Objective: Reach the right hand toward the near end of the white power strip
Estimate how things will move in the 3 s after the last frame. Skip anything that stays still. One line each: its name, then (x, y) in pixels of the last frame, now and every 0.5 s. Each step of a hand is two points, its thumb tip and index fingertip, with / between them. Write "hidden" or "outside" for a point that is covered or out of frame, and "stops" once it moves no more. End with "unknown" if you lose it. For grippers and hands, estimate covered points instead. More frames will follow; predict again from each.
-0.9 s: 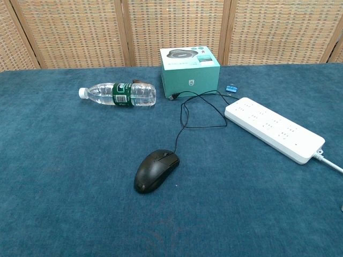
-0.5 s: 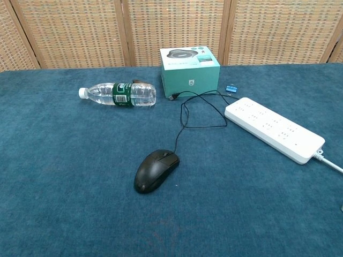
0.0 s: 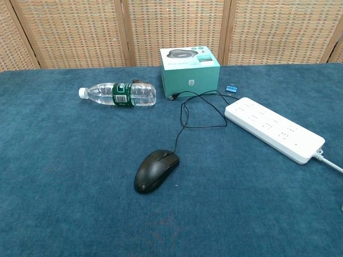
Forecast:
right robot hand: outside (338, 125)/(300, 124) (333, 130)/(300, 131) (335, 134)/(303, 136) (335, 137)/(304, 140) (333, 137)/(303, 140) (333, 126)/(302, 128)

